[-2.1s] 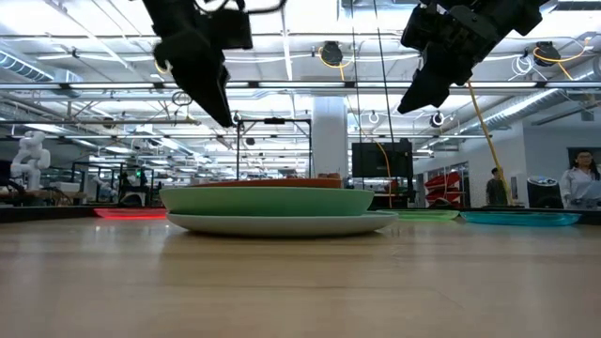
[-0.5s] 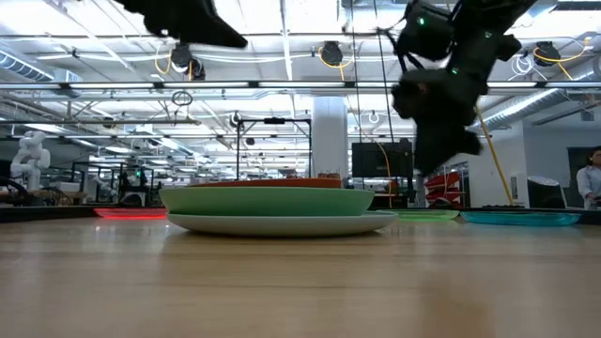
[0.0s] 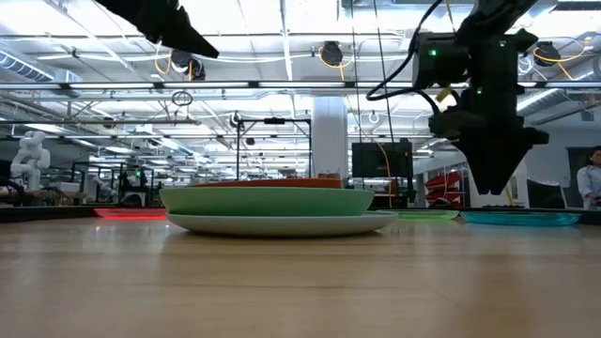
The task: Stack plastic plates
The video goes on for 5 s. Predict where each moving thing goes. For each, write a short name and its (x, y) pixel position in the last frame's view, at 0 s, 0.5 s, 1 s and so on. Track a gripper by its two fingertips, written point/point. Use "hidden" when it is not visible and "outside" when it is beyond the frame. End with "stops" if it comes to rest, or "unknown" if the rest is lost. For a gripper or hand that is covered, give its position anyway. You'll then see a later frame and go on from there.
translucent blue plastic plate: (520, 218) (520, 218) (520, 218) (517, 217) (514, 215) (511, 214) (428, 180) (345, 147) hidden hidden hidden
robot's left gripper: (218, 55)/(218, 55) (217, 62)/(218, 63) (214, 67)/(215, 68) stops
robot's right gripper: (485, 188)/(495, 189) (430, 167)/(439, 168) (474, 196)/(481, 192) (474, 213)/(480, 207) (476, 218)/(477, 216) (490, 204)/(490, 203) (480, 172)/(480, 172) (372, 120)/(372, 120) (324, 131)/(324, 131) (319, 146)/(317, 146) (318, 150)/(313, 148)

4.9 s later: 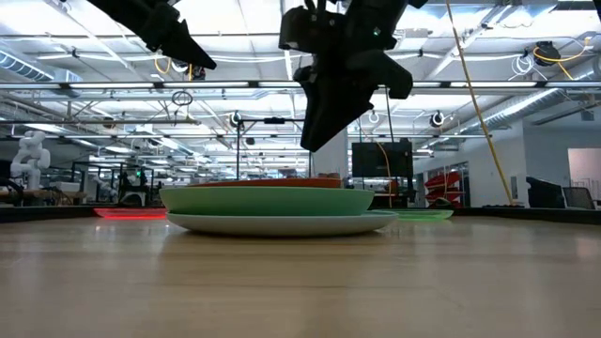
robot's left gripper: (215, 66)/(215, 67) (214, 68)/(215, 68) (214, 69)/(215, 68) (214, 80)/(218, 78) (216, 121)/(221, 120) (192, 151)/(198, 151) (146, 193)/(152, 195) (152, 201)/(157, 203) (157, 201)/(163, 202) (155, 199)/(160, 201) (161, 199)/(165, 200)
robot's right gripper: (318, 149)/(313, 147) (352, 160)/(347, 158) (353, 121)/(350, 120) (359, 86)/(357, 85) (394, 85)/(392, 85) (400, 83)/(398, 83) (400, 83)/(398, 83) (401, 86)/(399, 87) stops

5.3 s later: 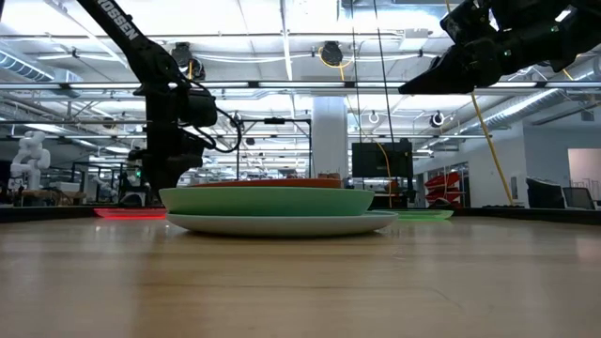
robot's left gripper: (161, 198)/(168, 201) (161, 200)/(168, 202) (147, 201)/(154, 204) (139, 214)/(146, 217) (142, 215)/(146, 216) (140, 214)/(142, 215) (159, 192)/(161, 192) (171, 181)/(172, 182) (155, 192)/(157, 192) (154, 190)/(163, 192) (152, 208)/(160, 211)

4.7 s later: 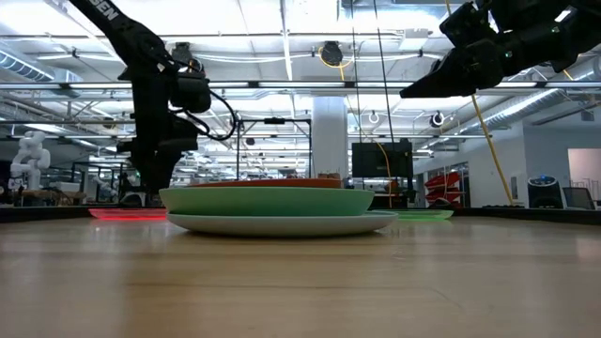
translucent pink plastic plate: (131, 214) (131, 214) (133, 214) (139, 211) (155, 194) (210, 150) (251, 125) (253, 155) (251, 158) hidden hidden
robot's left gripper: (155, 191)/(164, 192) (153, 216)/(161, 219) (155, 218)/(159, 220) (162, 207)/(162, 207) (170, 183)/(170, 183) (204, 135)/(204, 135) (243, 88)/(243, 88) (234, 135)/(234, 135) (235, 138)/(235, 138) (237, 139)/(234, 139) (230, 145)/(226, 146)

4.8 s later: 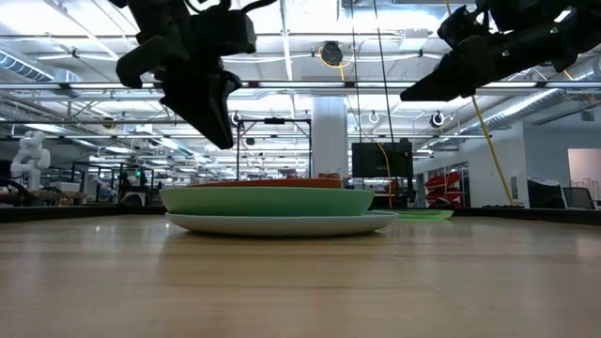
translucent green plastic plate: (414, 215) (414, 215) (414, 215) (414, 215) (414, 215) (414, 215) (414, 214) (411, 211) (401, 193) (390, 175) (344, 138)
robot's left gripper: (233, 144)/(229, 145) (220, 147)/(217, 148) (234, 79)/(233, 79) (220, 72)/(219, 71) (215, 80)/(215, 80) stops
robot's right gripper: (403, 94)/(402, 96) (397, 104)/(397, 108) (371, 131)/(373, 134) (368, 155)/(372, 157) (385, 195)/(390, 195) (386, 211)/(396, 210) (389, 216)/(395, 215) (392, 216)/(394, 216) (402, 199)/(402, 199) (390, 158)/(390, 158) (357, 119)/(357, 119)

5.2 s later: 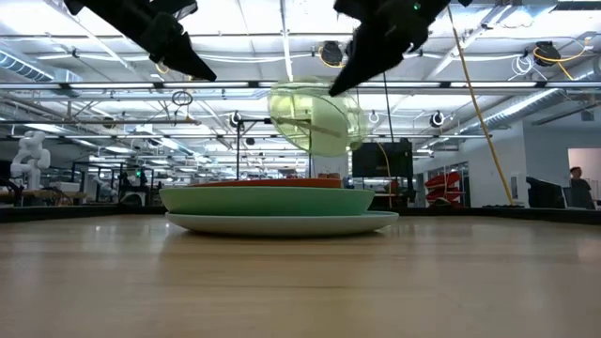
translucent green plastic plate: (316, 117) (288, 134) (269, 153) (266, 166) hidden hidden hidden hidden hidden hidden hidden
robot's right gripper: (337, 96)/(337, 96) (303, 100)/(303, 100) (302, 136)/(302, 136) (304, 138)/(301, 137) (307, 140)/(305, 139) (323, 137)/(326, 138) (339, 166)/(344, 167) (344, 205)/(349, 205) stops

